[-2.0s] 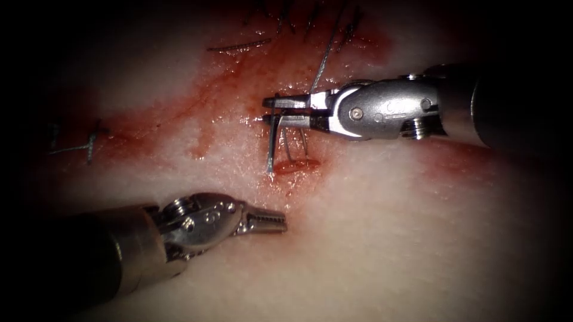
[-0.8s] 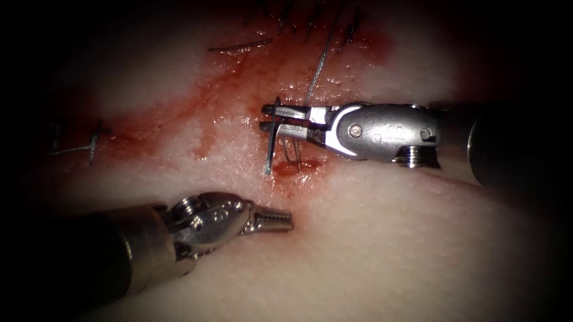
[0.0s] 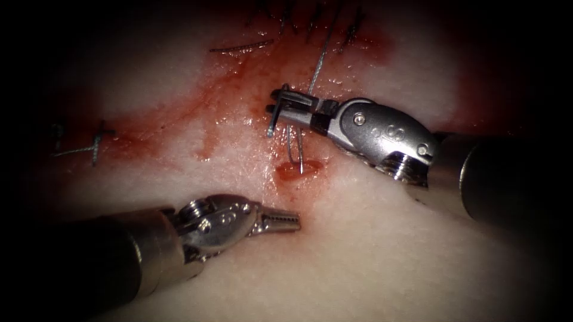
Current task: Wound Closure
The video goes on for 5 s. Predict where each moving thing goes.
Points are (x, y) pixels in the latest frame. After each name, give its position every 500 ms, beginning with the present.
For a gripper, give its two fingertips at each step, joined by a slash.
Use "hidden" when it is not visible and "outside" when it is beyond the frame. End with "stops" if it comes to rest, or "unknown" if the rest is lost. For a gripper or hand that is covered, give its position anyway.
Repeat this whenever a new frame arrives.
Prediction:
curved suture needle: (287, 126) (287, 127) (287, 134) (291, 157) (292, 178) (291, 177) (289, 166) (290, 159) (295, 176) (298, 179) (305, 157)
grey suture thread: (302, 93) (298, 92) (297, 92) (295, 96) (294, 102) (294, 101) (295, 92) (296, 87) (297, 91) (300, 91) (303, 86)
left gripper: (298, 216)/(300, 227) (300, 216)/(302, 227) (296, 216)/(298, 227) (294, 217)/(295, 229) (288, 219)/(290, 231) (286, 217)/(286, 229) (285, 217)/(286, 229) (283, 217)/(285, 229) (277, 217)/(279, 229) (270, 210)/(273, 228) (272, 202)/(277, 231)
right gripper: (272, 93)/(267, 108) (269, 97)/(265, 111) (268, 107)/(263, 120) (270, 128)/(266, 140) (271, 149)/(267, 169) (271, 147)/(267, 191) (267, 118)/(264, 158) (264, 105)/(260, 120) (270, 121)/(266, 134) (295, 127)/(293, 152) (340, 112)/(340, 153)

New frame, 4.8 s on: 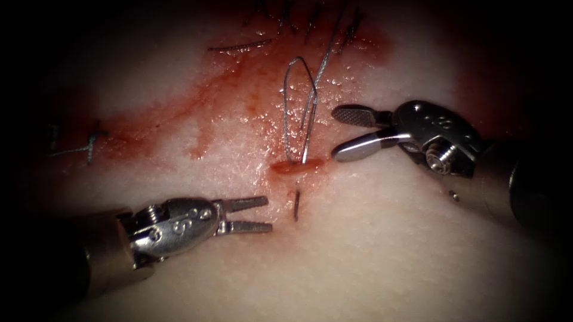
curved suture needle: (304, 161) (308, 152) (309, 148) (309, 147) (305, 180) (291, 242) (274, 280) (228, 288) (198, 273) (139, 191) (94, 174)
grey suture thread: (304, 86) (300, 86) (299, 86) (295, 90) (293, 106) (300, 133) (305, 131) (294, 140) (286, 139) (269, 130) (231, 139)
left gripper: (267, 200)/(271, 228) (280, 205)/(285, 234) (301, 182)/(304, 223) (317, 177)/(318, 204) (319, 207)/(319, 222) (306, 259)/(304, 275) outside outside outside (148, 218)/(149, 244) (85, 202)/(90, 225)
right gripper: (332, 113)/(332, 155) (353, 110)/(352, 150) (351, 111)/(351, 151) (350, 112)/(349, 153) (350, 124)/(349, 147) (351, 121)/(348, 160) (344, 156)/(347, 213) (309, 158)/(311, 217) (290, 174)/(290, 184) (283, 216)/(282, 227) (242, 237)/(248, 303)

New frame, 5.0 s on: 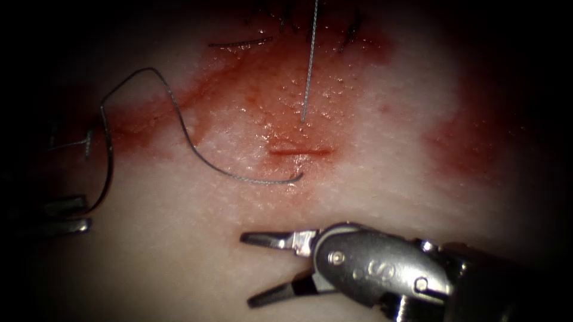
curved suture needle: (94, 174) (63, 165) (80, 162) (89, 166) (91, 173) (90, 171) (97, 174) (101, 175) (102, 176) (111, 213) (113, 222)
grey suture thread: (231, 139) (224, 125) (227, 132) (232, 167) (211, 171) (200, 156) (202, 148) (203, 147) (207, 146) (201, 133) (200, 130)
left gripper: (85, 202)/(90, 225) (50, 191)/(57, 209) (73, 184)/(80, 203) (87, 187)/(92, 205) (90, 194)/(94, 212) (89, 191)/(93, 207) (94, 193)/(99, 210) (99, 196)/(104, 212) (99, 197)/(104, 214) (76, 181)/(102, 262) outside
right gripper: (242, 237)/(248, 303) (291, 167)/(290, 220) (282, 188)/(281, 198) (261, 271)/(260, 283) (228, 274)/(239, 318) (305, 181)/(298, 249) (329, 82)/(311, 116) (309, 69)/(293, 92) (296, 76)/(290, 89) (287, 63)/(279, 89) (294, 60)/(287, 90)

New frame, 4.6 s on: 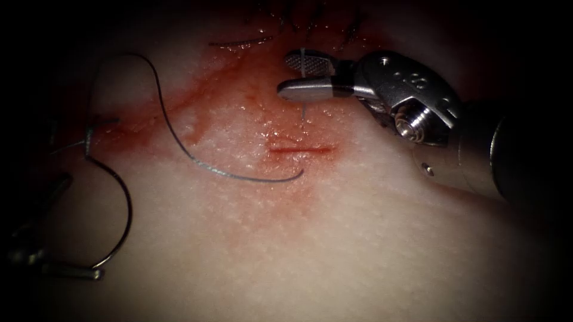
curved suture needle: (113, 222) (113, 222) (113, 222) (90, 202) (38, 167) (19, 182) (32, 190) (80, 233) (113, 239) (120, 269) (133, 282)
grey suture thread: (199, 130) (201, 130) (203, 128) (205, 126) (206, 128) (206, 132) (215, 135) (255, 142) (276, 139) (292, 136) (295, 124)
left gripper: (70, 177)/(101, 275) outside (82, 109)/(102, 136) (97, 83)/(124, 114) (100, 81)/(120, 110) (115, 80)/(118, 86) (129, 65)/(133, 75) (198, 77)/(201, 89) (236, 91)/(240, 101) (247, 132)/(250, 143) (246, 147)/(251, 159)
right gripper: (286, 59)/(277, 89) (296, 60)/(289, 90) (324, 53)/(317, 81) (343, 47)/(336, 71) (333, 55)/(325, 78) (333, 54)/(324, 86) (329, 59)/(319, 106) (273, 102)/(270, 137) (232, 114)/(230, 127) (240, 74)/(232, 96) (278, 54)/(259, 104)

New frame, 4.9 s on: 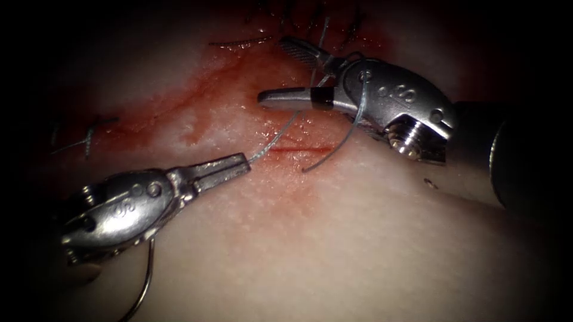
curved suture needle: (134, 291) (129, 246) (128, 212) (141, 223) (153, 233) (163, 236) (168, 226) (174, 217) (170, 213) (166, 210) (141, 169)
grey suture thread: (295, 125) (291, 119) (290, 114) (297, 115) (304, 116) (314, 111) (322, 102) (322, 98) (312, 93) (309, 92) (283, 105)
left gripper: (244, 157)/(249, 169) (253, 108)/(257, 119) (263, 73)/(266, 83) (278, 95)/(282, 106) (293, 118)/(297, 128) (303, 121)/(307, 131) (305, 101)/(309, 111) (311, 90)/(314, 100) (304, 86)/(308, 96) (297, 85)/(301, 95) (257, 48)/(260, 56)
right gripper: (281, 42)/(259, 98) (268, 101)/(258, 132) (259, 142)/(258, 156) (271, 114)/(265, 138) (283, 86)/(272, 121) (301, 64)/(285, 103) (322, 59)/(303, 91) (325, 57)/(306, 83) (311, 49)/(293, 69) (303, 47)/(298, 55) (295, 117)/(289, 125)

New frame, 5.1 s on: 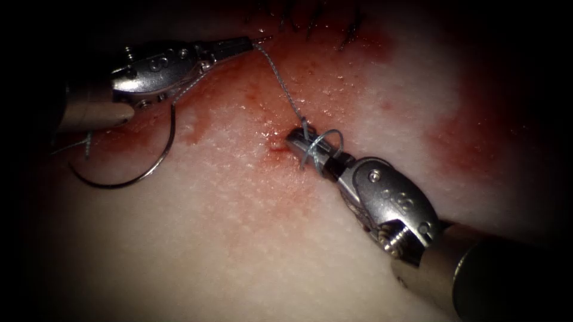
curved suture needle: (136, 161) (179, 94) (174, 59) (170, 28) (168, 20) (168, 23) (155, 59) (125, 139) (105, 208) (96, 238) (91, 261)
grey suture thread: (278, 107) (288, 80) (294, 95) (298, 108) (298, 115) (299, 124) (301, 131) (304, 134) (297, 135) (295, 143) (292, 152)
left gripper: (249, 40)/(252, 48) (273, 2)/(277, 9) outside outside outside outside outside outside (232, 59)/(236, 72) (226, 104)/(230, 117) (221, 135)/(225, 149)
right gripper: (294, 131)/(287, 139) (303, 148)/(296, 156) (301, 172)/(294, 180) (299, 196)/(291, 204) (296, 216)/(288, 225) (296, 234)/(288, 243) (306, 250)/(291, 274) (334, 263)/(303, 320) (341, 212)/(336, 225) (314, 120)/(310, 131) (268, 90)/(264, 103)

